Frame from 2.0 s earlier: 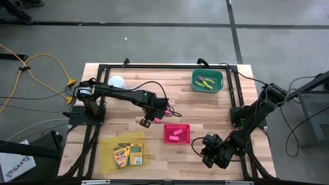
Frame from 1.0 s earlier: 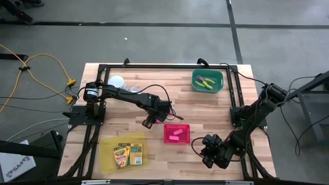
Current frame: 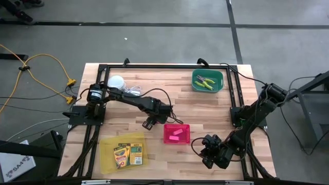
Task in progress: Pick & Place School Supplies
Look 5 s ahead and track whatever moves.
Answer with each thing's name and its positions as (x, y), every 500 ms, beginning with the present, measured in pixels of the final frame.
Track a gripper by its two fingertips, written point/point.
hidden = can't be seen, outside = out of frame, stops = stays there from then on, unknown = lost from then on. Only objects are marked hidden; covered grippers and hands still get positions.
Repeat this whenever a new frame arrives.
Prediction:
robot's left gripper: (158, 117)/(155, 121) (156, 118)/(155, 121) (155, 115)/(154, 118) (162, 117)/(160, 120) (172, 127)/(170, 129) (172, 130)/(171, 133) (173, 131)/(172, 134) (173, 132)/(171, 135) (173, 132)/(171, 135) (176, 131)/(174, 135) (177, 124)/(175, 128)

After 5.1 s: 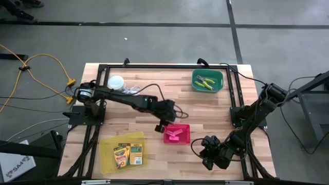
pink eraser: hidden hidden (166, 110) (166, 110) (166, 110) (166, 110) (166, 111) (166, 112) (166, 109) (170, 114) (175, 129)
robot's left gripper: (175, 120)/(173, 124) (164, 107)/(164, 111) (162, 106)/(161, 109) (163, 105)/(161, 110) (164, 106)/(162, 113) (165, 107)/(163, 113) (165, 108)/(163, 113) (164, 109)/(163, 112) (164, 106)/(164, 109) (167, 109)/(166, 111) (174, 127)/(173, 130)

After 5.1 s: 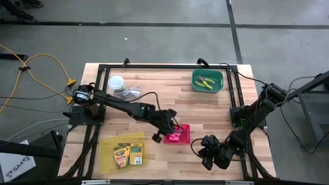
robot's left gripper: (175, 129)/(174, 132) (176, 130)/(175, 132) (175, 131)/(173, 134) (175, 131)/(173, 135) (176, 130)/(174, 135) (176, 130)/(174, 135) (178, 130)/(176, 135) (181, 125)/(179, 131) (173, 119)/(170, 124) (166, 110)/(164, 115) (157, 109)/(155, 114)
robot's right gripper: (197, 155)/(198, 153) (196, 157)/(197, 155) (196, 157)/(197, 155) (196, 157)/(197, 155) (196, 157)/(197, 155) (196, 157)/(197, 155) (196, 157)/(196, 155) (192, 152)/(193, 150) (190, 138)/(191, 136) (192, 130)/(191, 127) (198, 115)/(197, 112)

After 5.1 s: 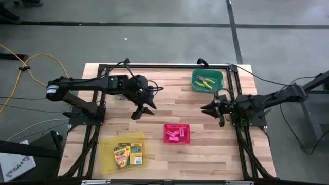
robot's left gripper: (156, 109)/(154, 114) (150, 105)/(149, 110) (150, 106)/(148, 111) (150, 107)/(148, 111) (150, 109)/(149, 114) (147, 106)/(146, 111) (136, 103)/(136, 108) (130, 100)/(130, 105) stops
robot's right gripper: (200, 112)/(200, 110) (204, 110)/(204, 108) (203, 112)/(203, 110) (203, 116)/(203, 114) (204, 119)/(203, 117) stops

